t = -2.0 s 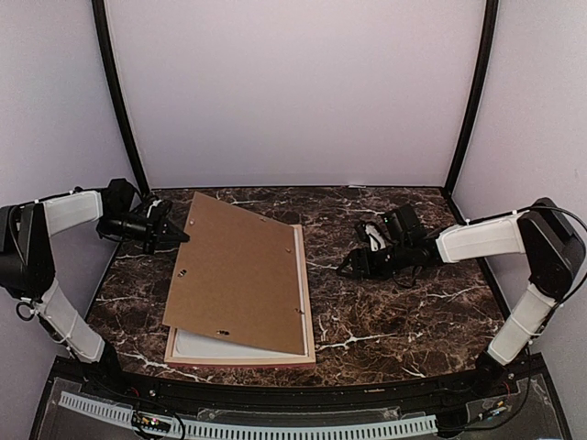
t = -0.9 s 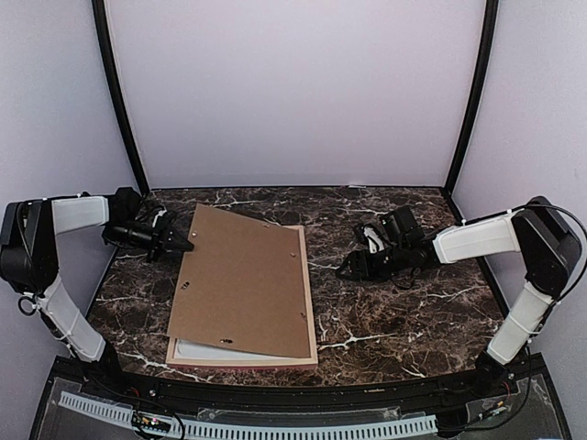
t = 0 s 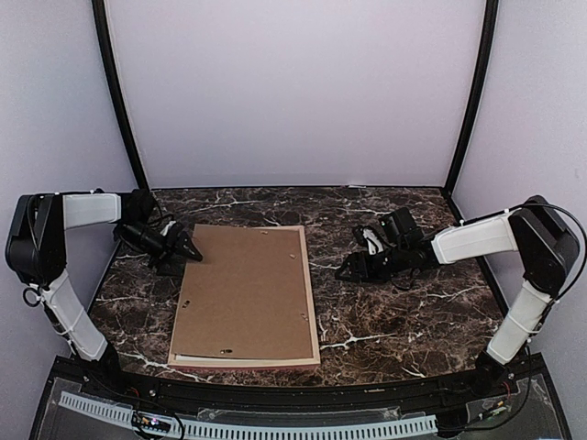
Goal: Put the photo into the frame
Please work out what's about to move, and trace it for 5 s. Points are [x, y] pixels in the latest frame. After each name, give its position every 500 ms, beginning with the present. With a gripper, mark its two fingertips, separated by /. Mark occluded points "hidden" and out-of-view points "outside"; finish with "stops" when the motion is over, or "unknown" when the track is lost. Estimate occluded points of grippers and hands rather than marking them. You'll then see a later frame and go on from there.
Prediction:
brown backing board: [245, 292] [245, 294] [250, 296] [273, 298] [296, 300] [304, 300] stops
wooden picture frame: [246, 296] [246, 296] [250, 296] [273, 298] [296, 300] [304, 300] stops
robot's left gripper: [186, 274]/[201, 258] [174, 271]/[194, 260] [177, 281]/[197, 270] [201, 288]/[220, 280] [233, 290]/[253, 285] [232, 269]/[256, 267] [232, 265]/[254, 266] [235, 265]/[255, 267] [238, 265]/[253, 268] stops
robot's right gripper: [336, 277]/[354, 278] [335, 278]/[352, 280] [313, 288]/[331, 288] [316, 286]/[336, 287] [353, 286]/[366, 285] [365, 287]/[373, 287] stops

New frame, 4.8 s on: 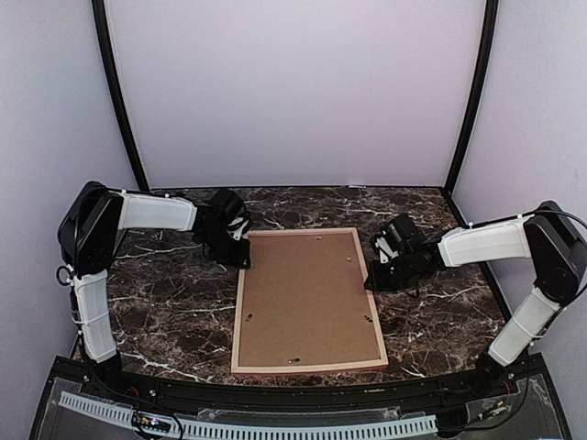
robot's left gripper: [241, 266]/[249, 268] [237, 266]/[255, 270] [224, 277]/[248, 281] [232, 301]/[258, 311] [232, 310]/[254, 318] [233, 311]/[249, 316] [233, 312]/[247, 316] [234, 317]/[246, 321] [233, 320]/[248, 326] [226, 312]/[248, 317] [235, 302]/[247, 304]

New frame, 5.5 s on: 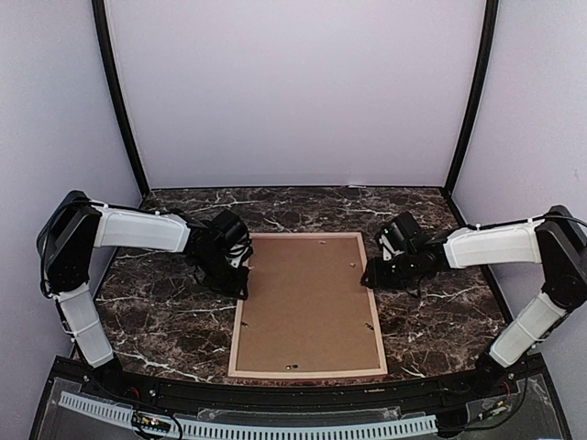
robot's right gripper: [363, 281]/[380, 282] [354, 269]/[374, 267] [355, 269]/[370, 267] [358, 265]/[368, 265] [355, 263]/[366, 263] [355, 260]/[364, 261] [357, 259]/[363, 260] [357, 259]/[364, 259] [358, 259]/[367, 260] [356, 257]/[371, 258] [360, 283]/[380, 281]

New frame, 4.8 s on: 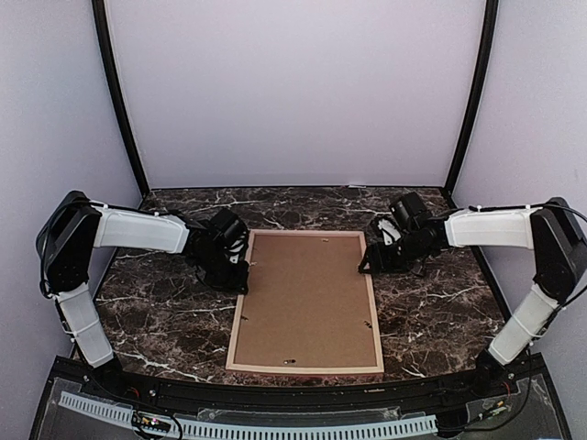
brown backing board: [306, 301] [306, 301] [306, 301] [306, 301] [306, 301] [307, 301] [308, 300] [306, 292] [305, 286] [300, 292] [297, 299]
wooden picture frame: [306, 301] [306, 301] [306, 301] [306, 301] [306, 301] [307, 301] [308, 300] [306, 293] [305, 287] [300, 293] [297, 300]
robot's left gripper: [240, 292]/[247, 292] [240, 291]/[247, 292] [240, 292]/[247, 292] [240, 292]/[247, 292] [240, 292]/[247, 292] [241, 292]/[248, 292] [242, 292]/[250, 292] [232, 290]/[254, 291] [224, 270]/[252, 274] [225, 234]/[252, 238] [235, 236]/[258, 245]
robot's right gripper: [360, 270]/[379, 270] [366, 313]/[387, 310] [366, 320]/[384, 317] [366, 325]/[381, 321] [368, 324]/[378, 322] [363, 323]/[379, 319] [366, 305]/[377, 305] [364, 292]/[370, 292] [361, 276]/[367, 275] [355, 272]/[359, 270] [345, 277]/[355, 270]

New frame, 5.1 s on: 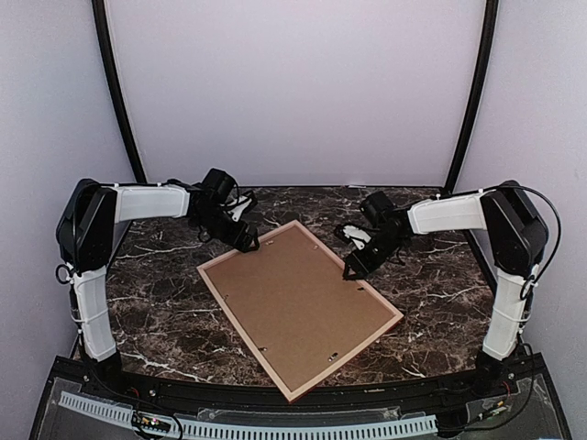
brown backing board: [297, 301] [297, 301] [297, 300] [304, 290] [305, 294] [307, 300] stops
wooden picture frame: [297, 302] [297, 302] [297, 301] [304, 291] [305, 295] [307, 301] stops
robot's left gripper: [235, 238]/[257, 248] [237, 250]/[252, 256] [238, 249]/[246, 251] [233, 256]/[238, 257] [215, 277]/[220, 277] [219, 298]/[228, 297] [211, 300]/[236, 300] [215, 271]/[240, 273] [219, 272]/[242, 274] [224, 274]/[239, 275] [228, 273]/[238, 273]
robot's right gripper: [345, 277]/[356, 269] [349, 266]/[362, 260] [350, 269]/[364, 266] [359, 263]/[376, 263] [375, 268]/[396, 269] [380, 290]/[398, 292] [388, 290]/[395, 290] stops

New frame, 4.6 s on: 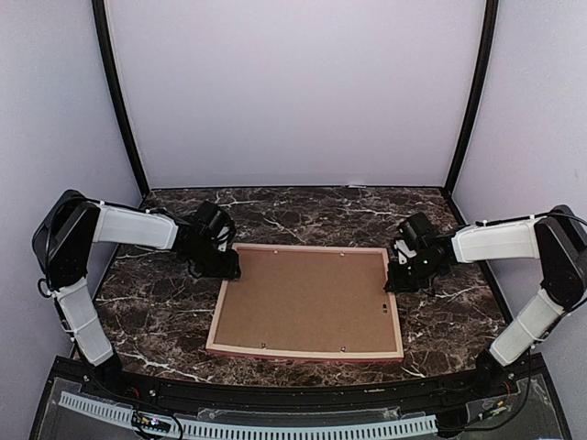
robot's left gripper: [225, 273]/[239, 274] [228, 273]/[237, 273] [227, 277]/[235, 277] [226, 282]/[236, 282] [216, 282]/[236, 282] [215, 294]/[233, 295] [224, 299]/[233, 300] stops
robot's right gripper: [387, 288]/[393, 288] [388, 287]/[393, 288] [388, 287]/[394, 287] [389, 287]/[394, 287] [389, 287]/[394, 287] [388, 287]/[394, 287] [383, 285]/[397, 285] [380, 283]/[399, 284] [386, 298]/[408, 299] [390, 305]/[405, 306] [393, 306]/[403, 307]

